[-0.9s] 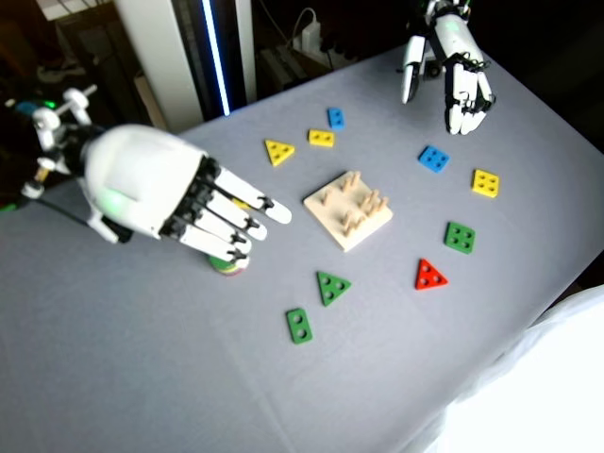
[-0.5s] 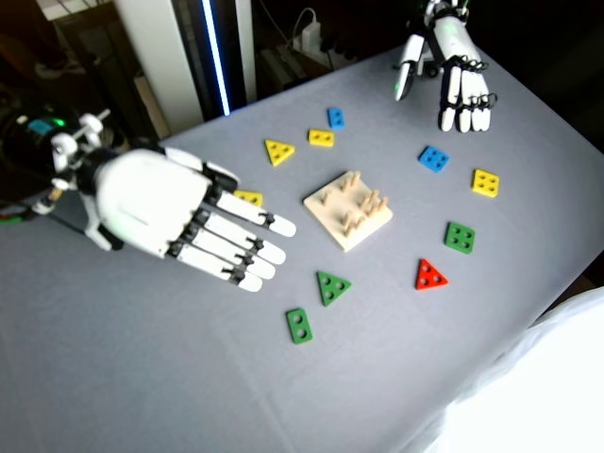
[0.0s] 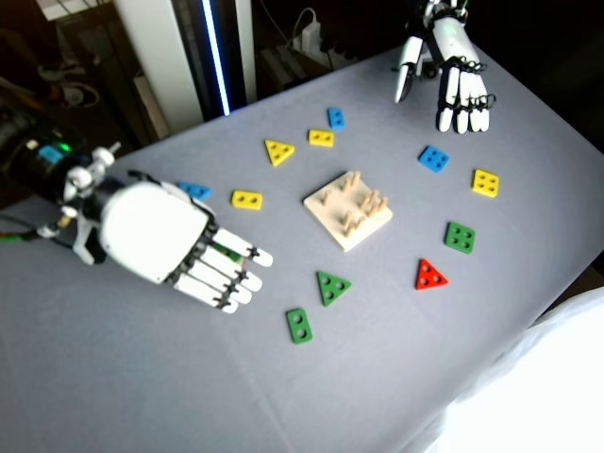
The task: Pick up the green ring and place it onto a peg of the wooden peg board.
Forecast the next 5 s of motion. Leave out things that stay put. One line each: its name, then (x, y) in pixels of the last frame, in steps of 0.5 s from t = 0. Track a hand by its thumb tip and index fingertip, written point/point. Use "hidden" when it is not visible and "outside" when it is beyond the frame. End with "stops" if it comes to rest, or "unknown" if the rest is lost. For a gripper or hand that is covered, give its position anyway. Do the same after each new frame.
left robot hand: (211, 217)/(270, 261) (206, 241)/(261, 273) (210, 248)/(253, 275) (210, 248)/(247, 271) (213, 246)/(255, 272) (218, 244)/(266, 273) (222, 242)/(261, 265) (223, 242)/(259, 262) (261, 210)/(294, 223) (305, 186)/(336, 190) (322, 182)/(351, 182)

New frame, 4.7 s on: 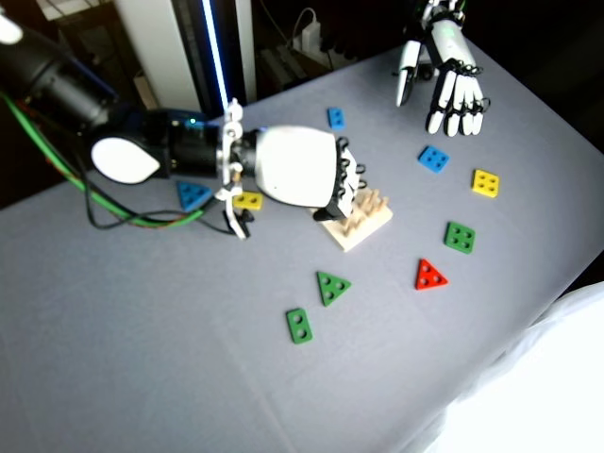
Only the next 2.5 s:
left robot hand: (322, 181)/(351, 181) (322, 183)/(351, 182) (322, 185)/(350, 184) (315, 178)/(349, 180) (304, 164)/(348, 172) (293, 151)/(347, 165)
right robot hand: (398, 105)/(431, 133) (398, 105)/(432, 133) (398, 105)/(432, 132) (402, 103)/(438, 128) (408, 99)/(448, 122) (413, 95)/(458, 116)

